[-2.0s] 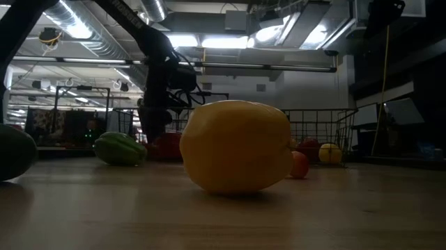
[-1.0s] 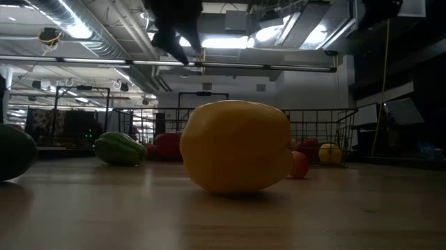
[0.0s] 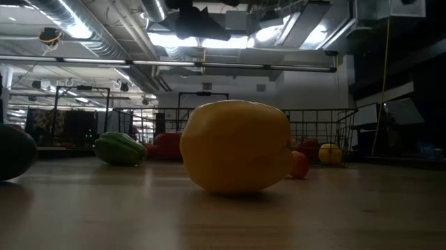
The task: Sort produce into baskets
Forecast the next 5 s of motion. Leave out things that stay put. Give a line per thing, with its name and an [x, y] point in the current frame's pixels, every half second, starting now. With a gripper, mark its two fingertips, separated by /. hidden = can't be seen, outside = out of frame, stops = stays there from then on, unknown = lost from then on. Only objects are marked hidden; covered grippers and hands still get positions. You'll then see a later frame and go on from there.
dark slender eggplant: hidden hidden hidden hidden hidden [369, 115] [317, 82] [254, 43] [223, 58] [197, 91] [189, 110]
robot's left gripper: [230, 37]/[237, 4] [235, 33]/outside [235, 32]/outside [235, 32]/outside [235, 32]/outside [236, 31]/outside [233, 29]/outside [219, 2]/outside [212, 4]/outside [207, 17]/outside [206, 19]/outside
robot's right gripper: outside outside outside outside outside outside [298, 76]/[301, 94] [244, 27]/[246, 40] [217, 49]/[221, 56] [187, 88]/[192, 92] [185, 113]/[190, 115]

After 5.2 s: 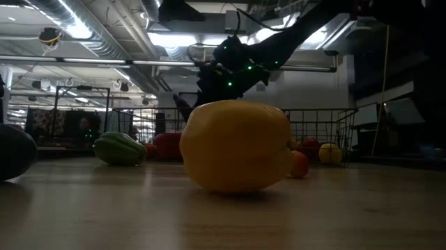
dark slender eggplant: [190, 115] [179, 127] [169, 140] stops
dark green avocado: [3, 153] [3, 153] [3, 153] [3, 153] [3, 153] [3, 153] [3, 153] [3, 153] [3, 153] [5, 153] [36, 155]
robot's left gripper: [206, 19]/outside [206, 19]/outside [206, 19]/outside [202, 26]/[209, 3] [170, 40]/[177, 10] [104, 41]/[116, 1] [54, 59]/[63, 18] [4, 93]/[7, 65] outside outside [9, 158]/outside
robot's right gripper: [186, 117]/[191, 120] [187, 119]/[192, 122] [186, 119]/[195, 123] [200, 89]/[204, 92] [227, 81]/[228, 82] [247, 63]/[247, 67] [271, 50]/[270, 58] [286, 10]/[280, 24] [331, 33]/[327, 38] [367, 69]/[361, 74] [354, 81]/[345, 96]

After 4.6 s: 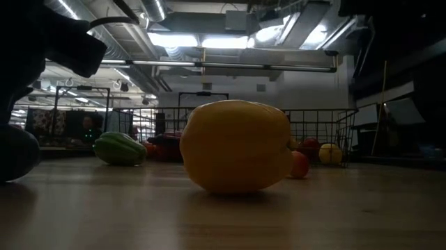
dark green avocado: [6, 153] [44, 156] [171, 123] [239, 93] [252, 87] hidden hidden hidden hidden hidden hidden
robot's left gripper: outside [35, 160]/[27, 163] [181, 132]/[188, 123] [260, 83]/[270, 75] [253, 83]/[263, 77] [260, 113]/[271, 109] [259, 117]/[272, 113] [264, 101]/[276, 97] [260, 62]/[271, 57] [258, 65]/[268, 59] [256, 73]/[265, 67]
robot's right gripper: [363, 75]/[357, 81] [350, 80]/[341, 97] [348, 80]/[339, 97] [348, 80]/[339, 97] [346, 80]/[338, 97] [343, 77]/[336, 94] [342, 77]/[335, 94] [340, 75]/[333, 93] [318, 87]/[310, 100] [304, 145]/[298, 141] [296, 177]/[293, 166]

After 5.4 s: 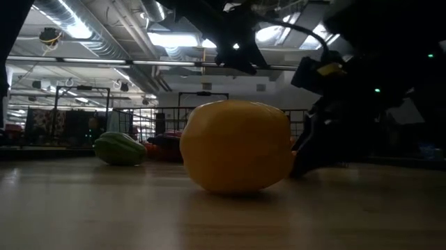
small red-orange fruit: [295, 165] [293, 164] [293, 163] [283, 123] [273, 82] [263, 42] [282, 66] [301, 91] [309, 111] [311, 125] [306, 125]
robot's left gripper: [257, 72]/[266, 66] [257, 72]/[266, 66] [251, 79]/[259, 74] [246, 75]/[254, 69] [234, 68]/[239, 62] [209, 77]/[211, 72] [209, 78]/[211, 72] [209, 78]/[212, 72] [209, 78]/[212, 72] [214, 84]/[217, 79] [213, 90]/[216, 85]
robot's right gripper: [283, 172]/[284, 163] [281, 175]/[282, 168] [282, 174]/[282, 169] [261, 150]/[260, 147] [249, 112]/[248, 108] [255, 49]/[256, 47] [279, 64]/[280, 60] [298, 99]/[299, 96] [306, 119]/[307, 119] [309, 135]/[310, 135] [301, 132]/[302, 132]

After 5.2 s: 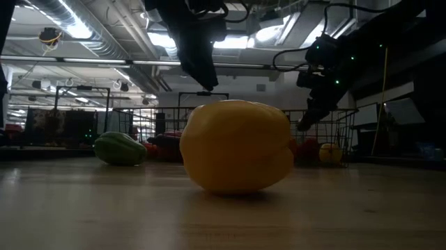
small red-orange fruit: [305, 125] [304, 130] [304, 156] stops
robot's left gripper: [213, 90]/[216, 85] [215, 89]/[219, 84] [216, 88]/[220, 82] [218, 98]/[223, 92] [219, 110]/[224, 108] [198, 117]/[218, 111] [197, 122]/[222, 116] [200, 152]/[227, 148] [200, 160]/[227, 157] [200, 158]/[226, 155] [203, 157]/[224, 155]
robot's right gripper: [300, 131]/[301, 131] [300, 132]/[302, 131] [300, 132]/[303, 131] [300, 132]/[303, 131] [299, 129]/[301, 129] [287, 111]/[290, 111] [280, 98]/[283, 99] [279, 97]/[282, 98] [279, 97]/[282, 98] [279, 97]/[282, 98] [284, 88]/[287, 90]

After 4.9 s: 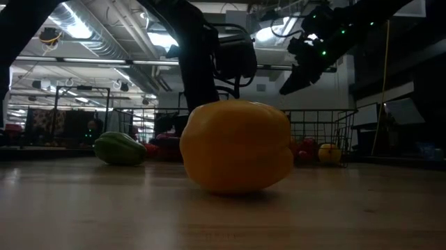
round yellow-orange citrus fruit: hidden hidden [285, 61] [274, 77] [266, 92] hidden hidden hidden hidden hidden hidden
robot's left gripper: [203, 157]/[224, 155] [219, 148]/[242, 144] [272, 79]/[293, 68] [263, 84]/[278, 75] [259, 114]/[274, 106] [262, 122]/[277, 115] [266, 118]/[280, 111] [265, 118]/[281, 112] [265, 118]/[282, 112] [272, 108]/[287, 104] [274, 63]/[287, 58]
robot's right gripper: [281, 93]/[284, 95] [301, 62]/[303, 65] [317, 66]/[318, 70] [319, 69]/[320, 73] [319, 69]/[320, 73] [319, 68]/[320, 73] [319, 69]/[320, 73] [319, 69]/[320, 73] [322, 71]/[323, 75] [326, 74]/[326, 78] [326, 74]/[326, 78]

